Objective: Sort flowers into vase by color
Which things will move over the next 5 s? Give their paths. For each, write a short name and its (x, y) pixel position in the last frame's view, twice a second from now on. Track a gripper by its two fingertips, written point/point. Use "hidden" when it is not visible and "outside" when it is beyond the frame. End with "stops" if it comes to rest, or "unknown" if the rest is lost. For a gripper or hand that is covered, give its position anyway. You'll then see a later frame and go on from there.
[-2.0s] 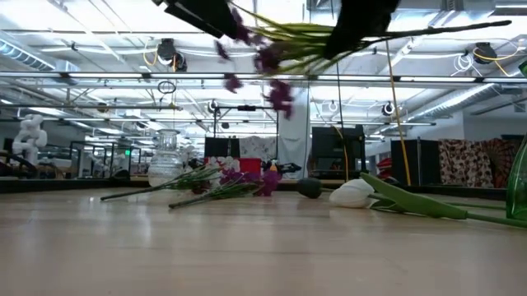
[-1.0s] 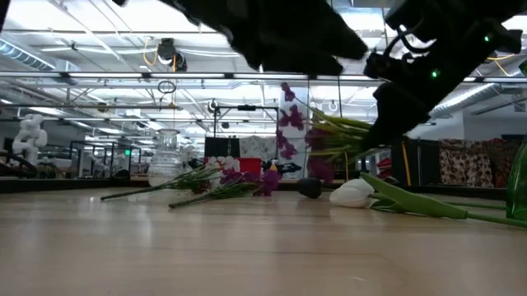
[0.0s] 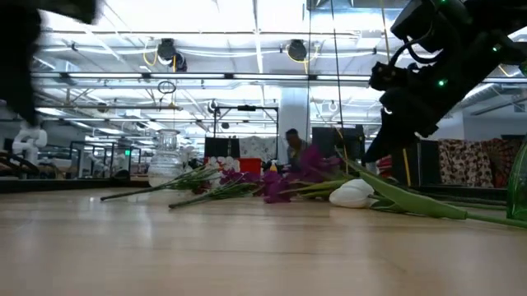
white tulip: (408, 201) (408, 201) (408, 201) (408, 201) (408, 201) (408, 201) (408, 201) (391, 202) (364, 193) (346, 183) hidden
bluish-white tulip: hidden hidden hidden hidden hidden (21, 187) (27, 179) (29, 175) (36, 159) (63, 135) (114, 116)
robot's left gripper: (33, 119)/(31, 125) outside outside outside outside outside outside outside outside outside (119, 65)/(119, 65)
robot's right gripper: (365, 160)/(370, 159) (365, 60)/(369, 73) outside outside outside outside outside outside outside outside outside

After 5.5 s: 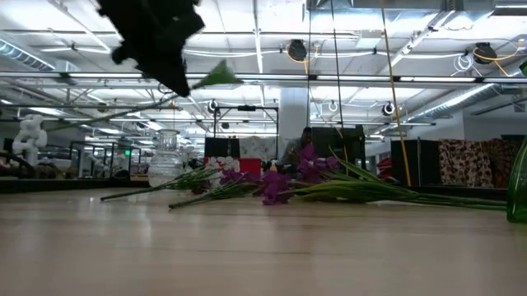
white tulip: hidden hidden hidden hidden hidden (332, 6) (299, 17) (255, 43) (211, 69) (175, 99) (170, 142)
bluish-white tulip: (165, 97) (175, 144) (175, 168) (175, 180) stops
robot's left gripper: (187, 96)/(187, 96) (197, 145)/(198, 145) (184, 161)/(186, 162) (183, 159)/(196, 159) (230, 70)/(239, 54) outside outside outside (243, 30)/(244, 30) (161, 123)/(162, 123) (151, 155)/(151, 155)
robot's right gripper: outside outside outside outside outside (314, 5)/(314, 5) (294, 5)/(294, 5) (288, 11)/(288, 11) outside/(288, 14) (340, 19)/(345, 31) (347, 22)/(352, 28)

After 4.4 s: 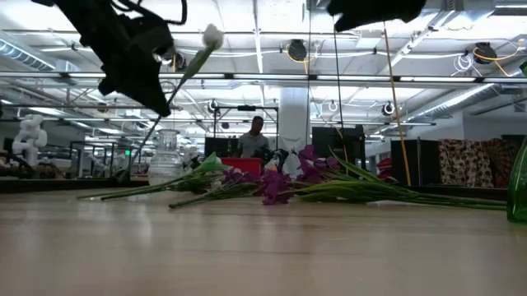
white tulip: (176, 90) (169, 132) (177, 182) (177, 183) (177, 183) (177, 183) (179, 183) (202, 186) (194, 187) stops
bluish-white tulip: (175, 180) (175, 180) (175, 180) (175, 180) (175, 180) (175, 180) (177, 181) (198, 184) (198, 187) (200, 188) (202, 189)
small purple flower bunch: (232, 188) (232, 188) (229, 189) (228, 189) (228, 189) (228, 189) (228, 189) (231, 187) (251, 155) (251, 126) (251, 97)
robot's left gripper: (168, 115)/(168, 115) (151, 148)/(151, 148) (156, 167)/(159, 167) (193, 145)/(197, 142) (215, 132)/(222, 128) (209, 175)/(230, 171) (213, 197)/(229, 196) (228, 190)/(231, 190) (239, 155)/(240, 155) (235, 113)/(236, 112) (217, 90)/(218, 89)
robot's right gripper: (329, 16)/(334, 31) (347, 21)/(352, 28) (350, 23)/(354, 31) (352, 25)/(356, 35) (347, 18)/(352, 30) (344, 21)/(351, 31) (338, 31)/(346, 40) (342, 26)/(348, 36) (344, 26)/(350, 36) (347, 25)/(352, 35) (357, 17)/(360, 29)

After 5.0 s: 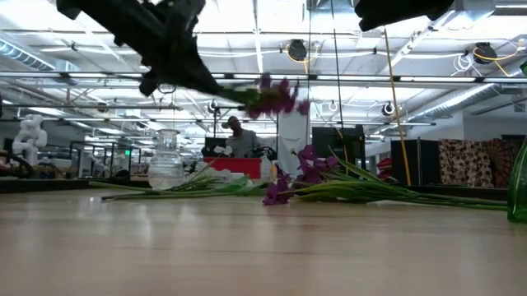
small purple flower bunch: (251, 97) (169, 2) hidden hidden (200, 3) (213, 8) (231, 14) hidden hidden (501, 16) hidden
robot's left gripper: (217, 90)/(218, 89) outside outside outside outside outside outside (265, 0)/outside (250, 51)/(259, 15) (249, 58)/(260, 28) (247, 64)/(258, 36)
robot's right gripper: (357, 17)/(360, 29) outside outside outside outside outside outside outside outside outside outside

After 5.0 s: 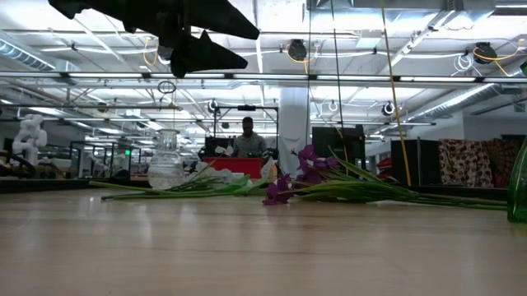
small purple flower bunch: hidden hidden hidden (511, 12) (507, 14) (505, 14) (509, 12) (517, 10) (502, 16) (494, 20) (492, 23)
green glass vase: (521, 160) (521, 160) (521, 160) (521, 160) (521, 160) (522, 163) (524, 171) (525, 185) (519, 158) (515, 147) (514, 146)
robot's left gripper: (247, 64)/(258, 36) (246, 67)/(257, 40) (246, 66)/(256, 41) (246, 66)/(256, 42) (247, 71)/(257, 48) (254, 87)/(264, 66) (252, 86)/(261, 63) stops

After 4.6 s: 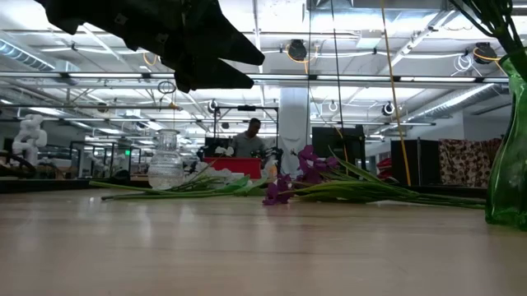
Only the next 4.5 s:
robot's right gripper: outside outside outside/(469, 20) outside/(504, 29) outside/(524, 47) outside/(525, 76) (510, 122)/(495, 123) (465, 170)/(461, 167) (440, 183)/(437, 178) (434, 195)/(430, 189)

